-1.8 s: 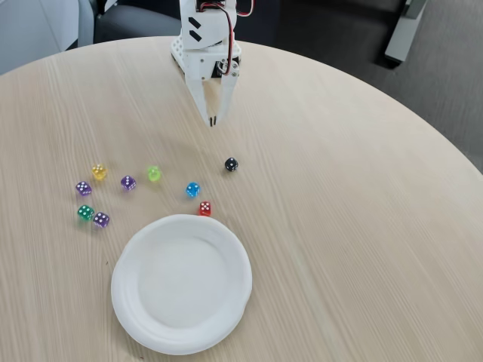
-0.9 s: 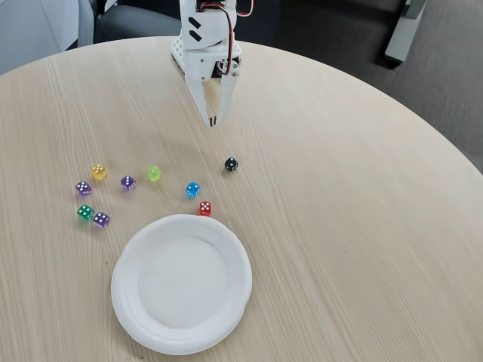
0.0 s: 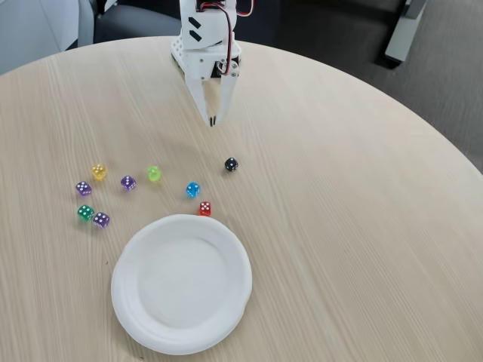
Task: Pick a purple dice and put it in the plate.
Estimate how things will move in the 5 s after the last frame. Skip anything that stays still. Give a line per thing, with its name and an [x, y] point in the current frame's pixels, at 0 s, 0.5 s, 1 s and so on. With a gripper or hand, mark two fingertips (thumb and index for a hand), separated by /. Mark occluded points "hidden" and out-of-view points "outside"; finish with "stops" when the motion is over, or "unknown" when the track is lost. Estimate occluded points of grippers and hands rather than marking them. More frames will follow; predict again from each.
purple die: [128, 183] [128, 183] [128, 183] [128, 183] [128, 183] [128, 183] [128, 183] [128, 183] [131, 185] [136, 187] [142, 180]
human hand: outside outside [462, 360]/[442, 360] [469, 329]/[450, 336] [466, 298]/[446, 309] [449, 303]/[427, 315] [437, 329]/[417, 342] [423, 342]/[403, 352] [412, 352]/[391, 358] [409, 356]/[389, 359] [430, 352]/[410, 353]
gripper: [210, 126]/[210, 126] [212, 122]/[215, 122] [214, 149]/[219, 150] [160, 167]/[174, 177] [111, 158]/[123, 172] [91, 180]/[103, 194] [99, 182]/[108, 197] [109, 184]/[117, 199] [131, 194]/[141, 209] [146, 199]/[157, 212] [147, 198]/[149, 202]

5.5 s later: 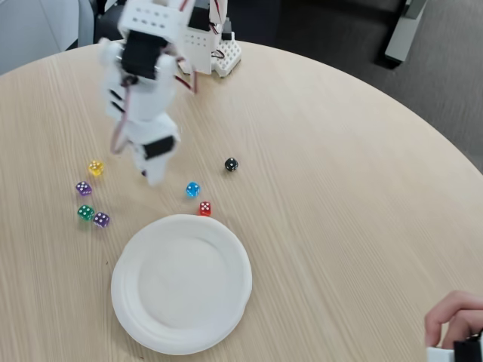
purple die: [149, 174] [134, 172] [114, 170] [82, 170] [110, 181] [199, 193] [195, 197] [192, 202] [178, 210] [167, 219] [150, 264]
human hand: [451, 348]/[432, 347] [461, 309]/[442, 304] [470, 275]/[450, 267] [463, 277]/[443, 270] [425, 338]/[403, 335] [404, 359]/[378, 359] [400, 348]/[379, 348] [395, 338]/[381, 336] [387, 333]/[372, 328] [377, 332]/[360, 318] [386, 338]/[368, 319]
gripper: [150, 183]/[152, 187] [141, 176]/[144, 180] [117, 181]/[122, 184] [66, 174]/[71, 177] [115, 197]/[120, 200] [199, 207]/[204, 209] [195, 214]/[200, 216] [196, 215]/[201, 218] [167, 214]/[172, 216] [160, 232]/[166, 233] [157, 238]/[170, 241]

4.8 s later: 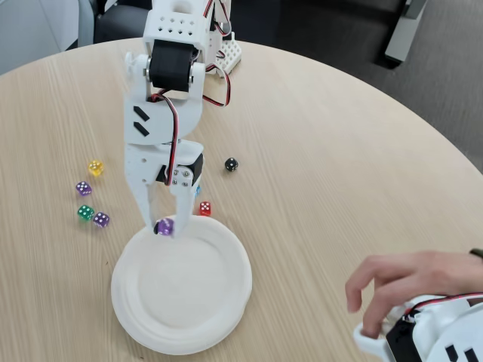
purple die: [165, 226] [143, 285] stops
human hand: [371, 336]/[353, 311] [394, 339]/[375, 324] outside outside outside outside outside outside outside outside outside
gripper: [157, 238]/[169, 241] [159, 231]/[159, 231] [169, 143]/[169, 143] [182, 100]/[182, 100] [188, 119]/[191, 119] stops

